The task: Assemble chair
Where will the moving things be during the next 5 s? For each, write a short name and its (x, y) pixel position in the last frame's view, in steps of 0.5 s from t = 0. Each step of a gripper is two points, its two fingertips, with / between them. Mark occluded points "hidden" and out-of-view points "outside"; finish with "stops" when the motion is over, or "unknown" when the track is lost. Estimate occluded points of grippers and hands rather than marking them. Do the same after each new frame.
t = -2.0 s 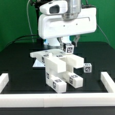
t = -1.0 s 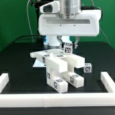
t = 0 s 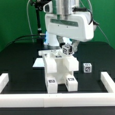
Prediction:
white tagged cube nut: (68, 50) (68, 50) (68, 50) (68, 50) (68, 50) (70, 50) (69, 50) (67, 51) (67, 51) stops
gripper: (63, 48)/(72, 51) (61, 46)/(78, 47) (62, 45)/(81, 43) (59, 50)/(76, 47) (61, 51)/(76, 49) (65, 51)/(72, 49) (65, 50)/(73, 50) (64, 51)/(72, 51) (64, 51)/(72, 52) (59, 51)/(76, 51) (57, 51)/(76, 50)

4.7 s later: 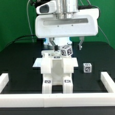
gripper: (58, 51)/(77, 50) (58, 51)/(76, 49) (57, 52)/(73, 49) (61, 51)/(69, 50) (61, 51)/(70, 51) (64, 51)/(71, 52) (61, 51)/(75, 52) (60, 51)/(79, 51) (58, 54)/(76, 52) (63, 54)/(71, 53) (63, 54)/(72, 54)

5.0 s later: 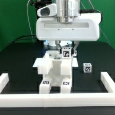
white tagged cube nut: (67, 53) (67, 53) (68, 53) (69, 53) (69, 53) (69, 53) (69, 53) (70, 53) (70, 54) (71, 54) (73, 55)
white tagged chair: (57, 71) (57, 71) (58, 71) (59, 71) (59, 71) (59, 71) (59, 71) (60, 71) (60, 72) (60, 73) (62, 73)
gripper: (63, 54)/(72, 54) (64, 53)/(71, 54) (68, 53)/(72, 55) (65, 52)/(79, 55) (62, 54)/(81, 53) (61, 54)/(77, 53) (65, 54)/(73, 54) (66, 54)/(73, 55) (67, 54)/(72, 55) (69, 55)/(72, 57) (72, 55)/(73, 57)

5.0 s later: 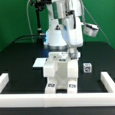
white tagged cube nut: (73, 55) (73, 55) (73, 55) (73, 55) (70, 56) (68, 56) (66, 56) (68, 56) (69, 57) stops
white tagged chair: (62, 73) (62, 73) (62, 73) (62, 73) (60, 73) (57, 73) (57, 73) (57, 73) (58, 73) stops
gripper: (72, 55)/(73, 57) (65, 53)/(79, 56) (62, 56)/(82, 55) (66, 56)/(78, 56) (64, 57)/(72, 57) (63, 57)/(70, 58) (64, 57)/(68, 59) (66, 56)/(68, 59) (64, 55)/(75, 60) (60, 57)/(79, 58) (62, 58)/(77, 58)

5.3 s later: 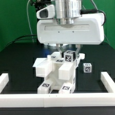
white tagged cube nut: (70, 57) (70, 56) (71, 56) (70, 56) (72, 56) (60, 56) (54, 56) (55, 57) (56, 57) stops
white tagged chair: (59, 73) (60, 73) (61, 73) (61, 72) (62, 72) (51, 72) (45, 72) (46, 73) stops
gripper: (65, 57)/(74, 58) (67, 57)/(74, 58) (68, 57)/(73, 59) (66, 57)/(70, 59) (70, 56)/(71, 59) (57, 56)/(57, 59) (54, 56)/(53, 59) (54, 55)/(53, 61) (51, 54)/(60, 59) (48, 55)/(63, 59) (47, 58)/(66, 60)

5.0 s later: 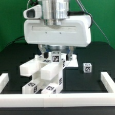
white tagged cube nut: (56, 57) (58, 57) (56, 58) (49, 58) (45, 60) (41, 61) (40, 61) (39, 61) (39, 61) (38, 61) (36, 61)
white tagged chair: (46, 73) (48, 73) (49, 72) (45, 73) (45, 73) (44, 74) (44, 74) (43, 74) (43, 74) (43, 74) (41, 74)
gripper: (47, 58)/(66, 60) (50, 61)/(69, 63) (56, 61)/(63, 62) (39, 64)/(46, 65) (37, 64)/(42, 66) (40, 64)/(41, 66) (42, 63)/(45, 67) (37, 63)/(53, 66) (28, 63)/(49, 63) (28, 65)/(43, 64) (32, 64)/(40, 65)

